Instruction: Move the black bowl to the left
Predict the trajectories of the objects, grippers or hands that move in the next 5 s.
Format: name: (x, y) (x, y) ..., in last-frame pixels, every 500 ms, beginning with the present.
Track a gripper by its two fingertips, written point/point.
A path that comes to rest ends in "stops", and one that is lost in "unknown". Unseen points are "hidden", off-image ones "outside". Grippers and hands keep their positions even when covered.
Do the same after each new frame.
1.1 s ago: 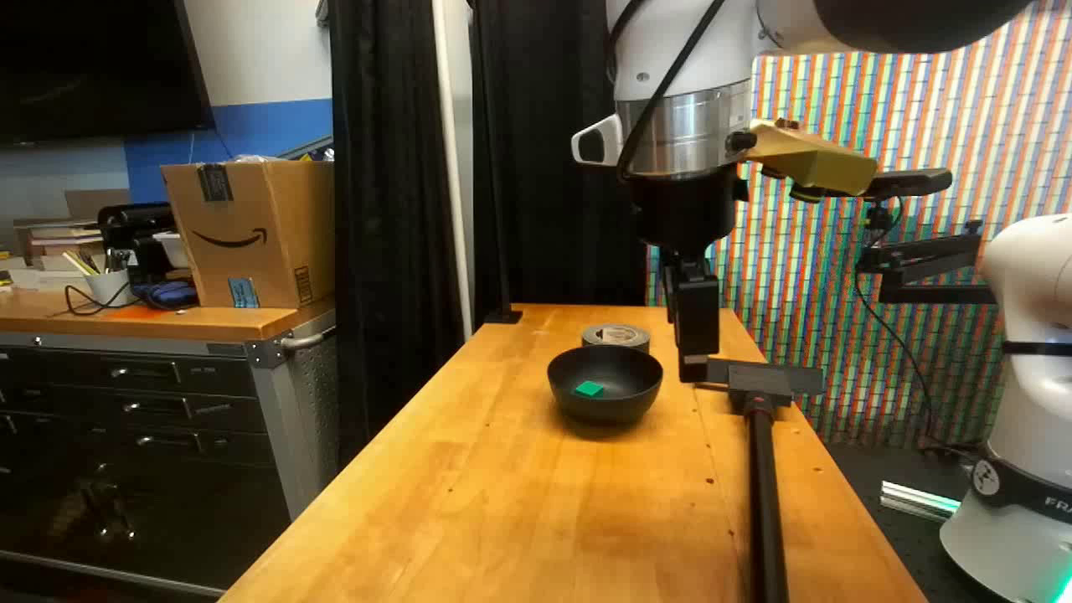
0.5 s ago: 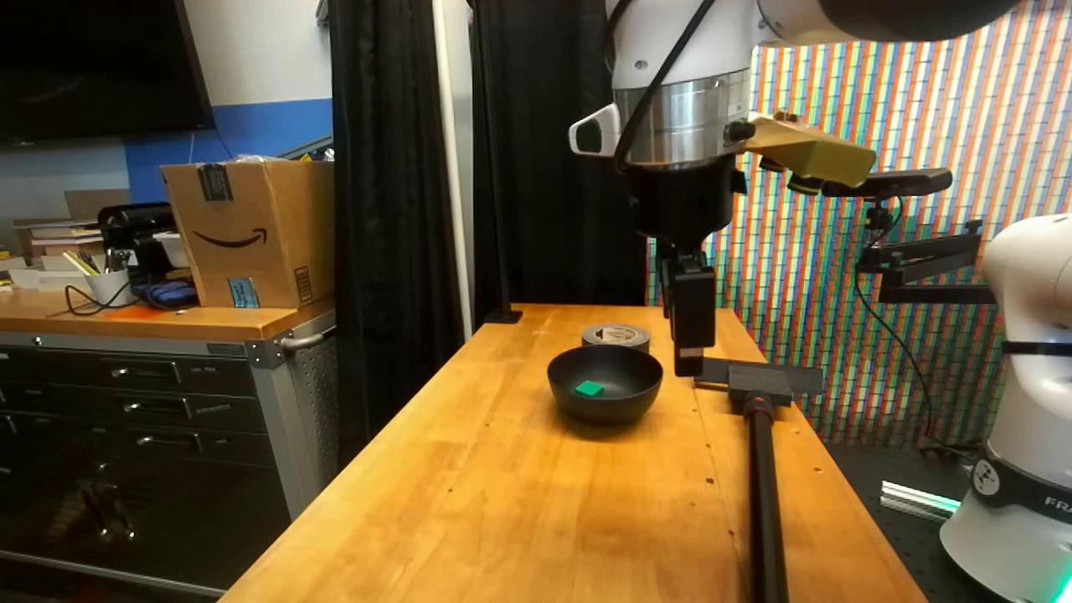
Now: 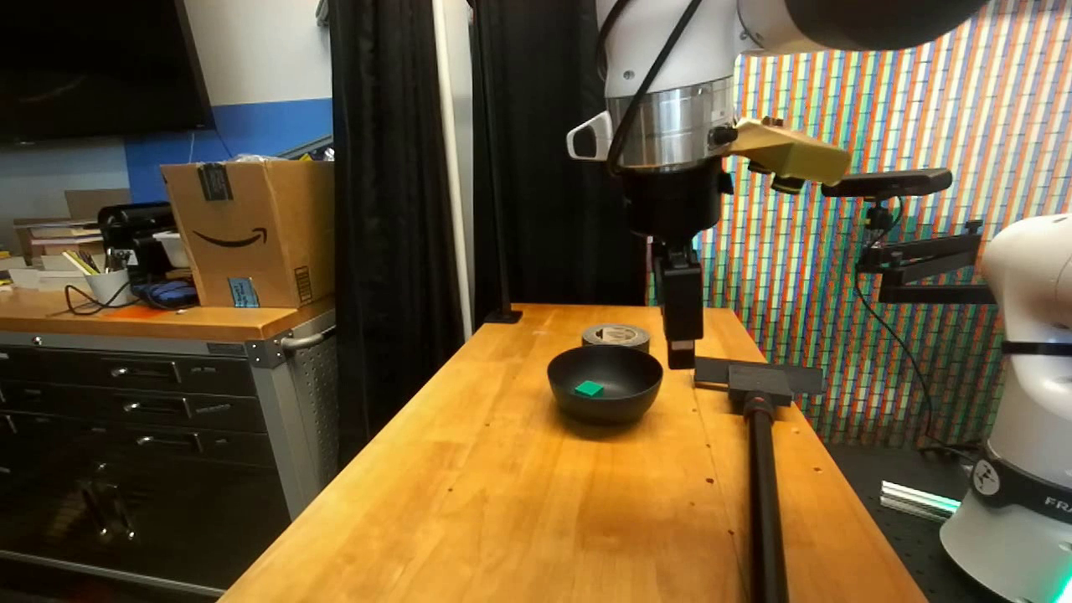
gripper: (669, 314)/(680, 363) (644, 290)/(638, 322) (613, 300)/(603, 330) (605, 327)/(595, 357) (613, 344)/(601, 372) (620, 362)/(608, 391) (625, 378)/(608, 403) (632, 385)/(613, 403) (637, 390)/(617, 407) (636, 392)/(617, 411) (627, 399)/(612, 419)

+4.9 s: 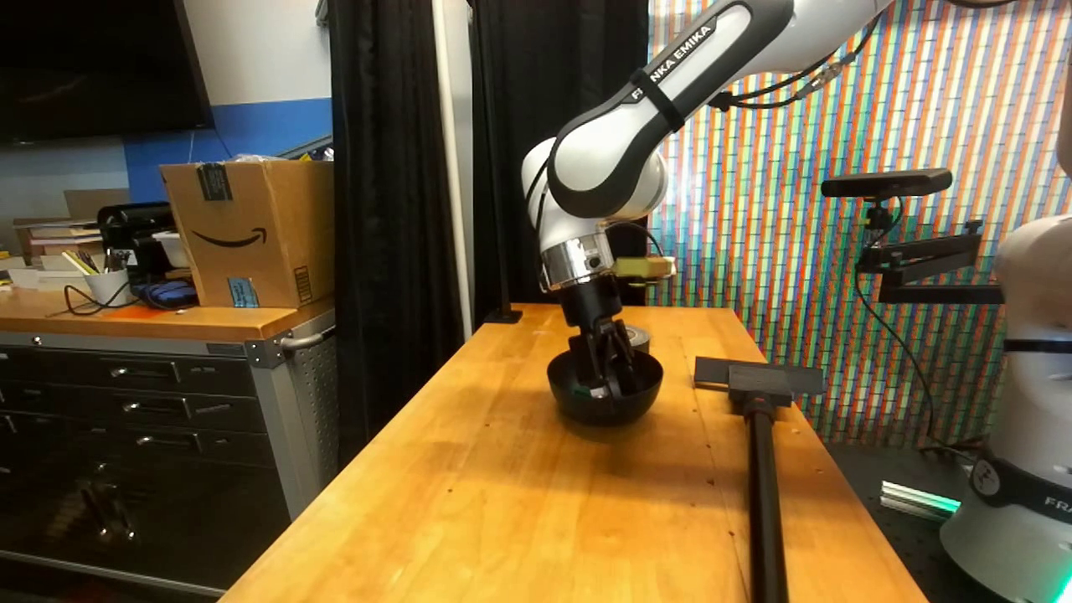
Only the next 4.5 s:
black bowl: (605, 384) (612, 388) (618, 398) (613, 404) (583, 436) (554, 473) (524, 529) hidden hidden hidden
green block: (588, 390) hidden (607, 401) (603, 409) hidden hidden hidden hidden hidden hidden
gripper: (630, 395)/(612, 415) (621, 415)/(614, 428) (608, 421)/(607, 424) (602, 419)/(601, 421) (578, 438)/(578, 439) (565, 502)/(566, 506) (563, 591)/(566, 597) outside stops

